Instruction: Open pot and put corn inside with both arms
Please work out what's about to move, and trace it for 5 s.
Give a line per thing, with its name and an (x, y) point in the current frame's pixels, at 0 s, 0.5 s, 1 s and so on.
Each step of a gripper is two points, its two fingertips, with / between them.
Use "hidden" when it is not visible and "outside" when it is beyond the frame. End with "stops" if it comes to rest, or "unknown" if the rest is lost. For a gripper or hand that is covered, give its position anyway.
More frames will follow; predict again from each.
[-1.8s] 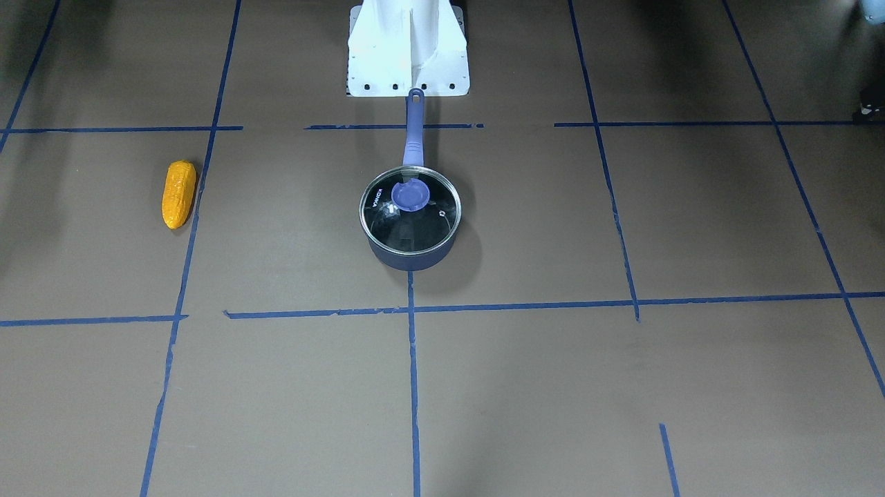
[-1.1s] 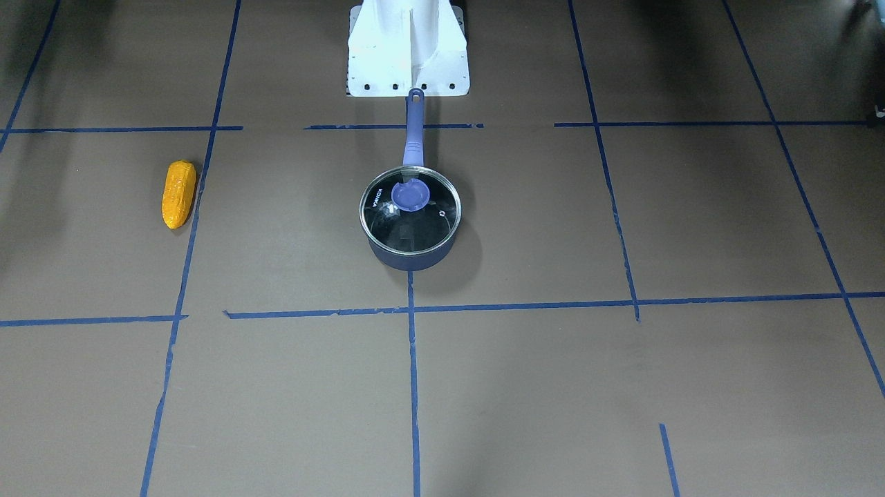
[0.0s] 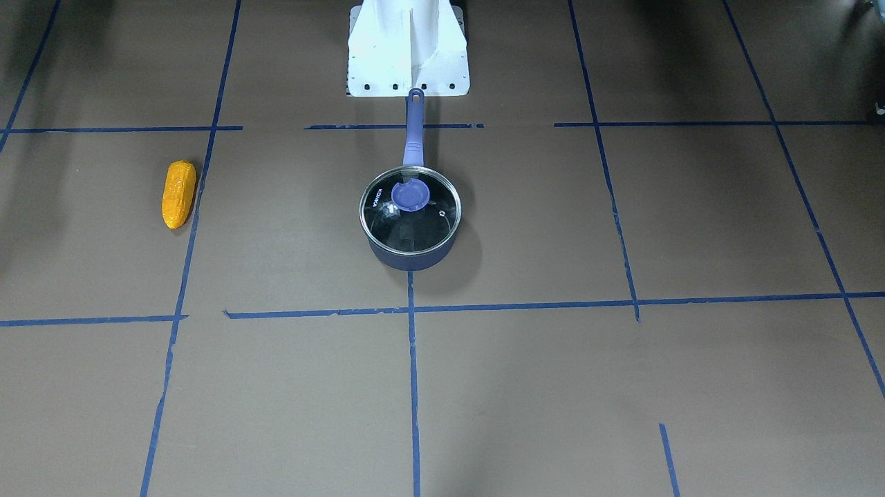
glass lid with blue knob: (411, 208) (411, 208) (411, 208) (411, 208) (411, 208) (411, 208) (411, 208) (411, 208) (407, 209) (445, 208) (514, 205)
robot's left gripper: outside/(866, 126) outside/(865, 125) outside/(841, 129) (750, 166)/(701, 154) (530, 146)/(479, 136) (450, 160)/(396, 155) (432, 187)/(379, 183) (426, 193)/(382, 190) (421, 188)/(383, 185) (514, 174)/(476, 169) (570, 186)/(535, 180)

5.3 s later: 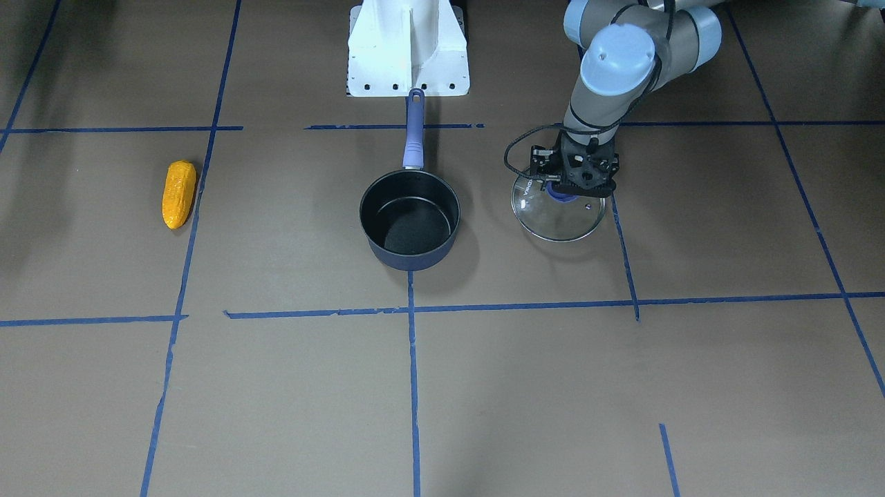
yellow corn cob: (178, 193) (178, 193) (178, 193) (178, 193) (178, 193) (178, 193) (200, 190) (231, 186) (326, 181) (383, 186) (396, 196)
robot's left gripper: (575, 195)/(542, 191) (576, 197)/(543, 193) (586, 196)/(539, 190) (659, 180)/(608, 175) (721, 171)/(668, 164) (723, 171)/(669, 163) (723, 168)/(669, 161) (738, 159)/(683, 152) (744, 153)/(689, 146) stops
robot's right gripper: outside outside outside (54, 165)/(2, 171) (172, 186)/(125, 187) (187, 186)/(143, 185) (177, 190)/(151, 189) (210, 181)/(191, 181) (360, 174)/(341, 171) (397, 180)/(378, 176) (403, 184)/(373, 177)

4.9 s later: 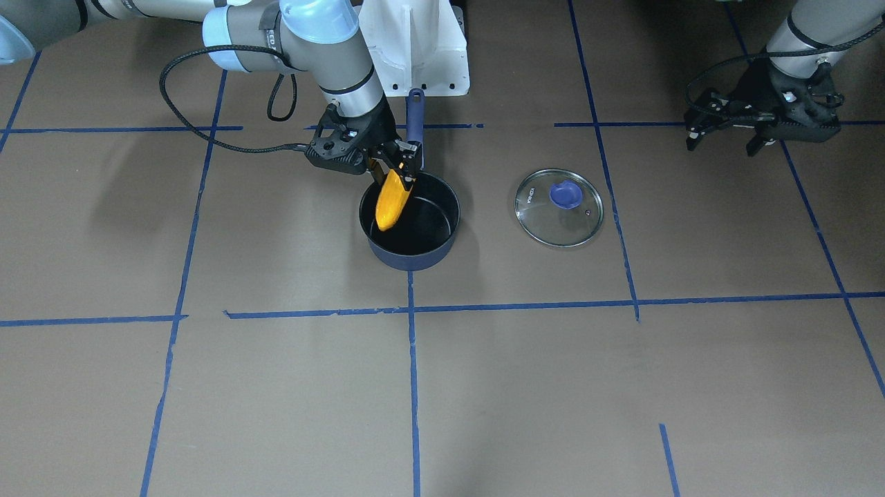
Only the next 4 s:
yellow corn cob: (396, 195) (400, 203) (405, 211) (409, 218) stops
robot's left gripper: (745, 153)/(689, 147) (764, 158)/(708, 149) (869, 177)/(808, 164) outside outside outside outside outside outside
robot's right gripper: (402, 184)/(375, 178) (355, 173)/(308, 164) (145, 164)/(91, 161) outside outside outside outside outside outside

